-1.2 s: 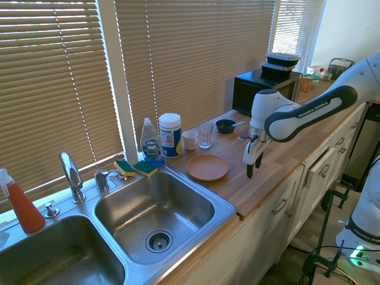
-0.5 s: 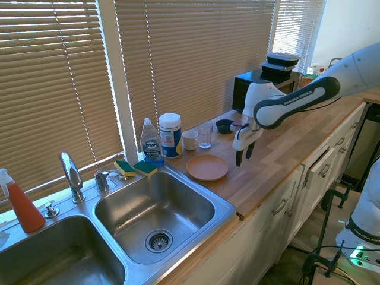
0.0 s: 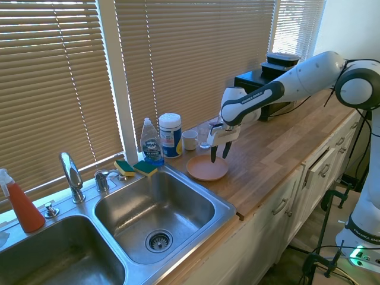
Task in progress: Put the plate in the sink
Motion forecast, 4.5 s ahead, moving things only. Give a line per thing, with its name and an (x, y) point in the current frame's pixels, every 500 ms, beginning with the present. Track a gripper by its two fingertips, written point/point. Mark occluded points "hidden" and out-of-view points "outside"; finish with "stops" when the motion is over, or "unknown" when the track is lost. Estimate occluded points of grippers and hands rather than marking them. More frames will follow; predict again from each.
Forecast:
orange plate: (207, 167) (207, 167) (207, 167) (207, 167) (206, 168) (198, 164) (185, 164) (172, 178) (156, 207) (151, 227)
gripper: (224, 159)/(214, 163) (220, 163)/(209, 167) (220, 163)/(212, 165) (219, 164)/(215, 164) (217, 164)/(216, 164) (211, 161)/(211, 161) (196, 158)/(196, 158) (185, 170)/(185, 170) (169, 197)/(169, 197) (163, 215)/(163, 215)

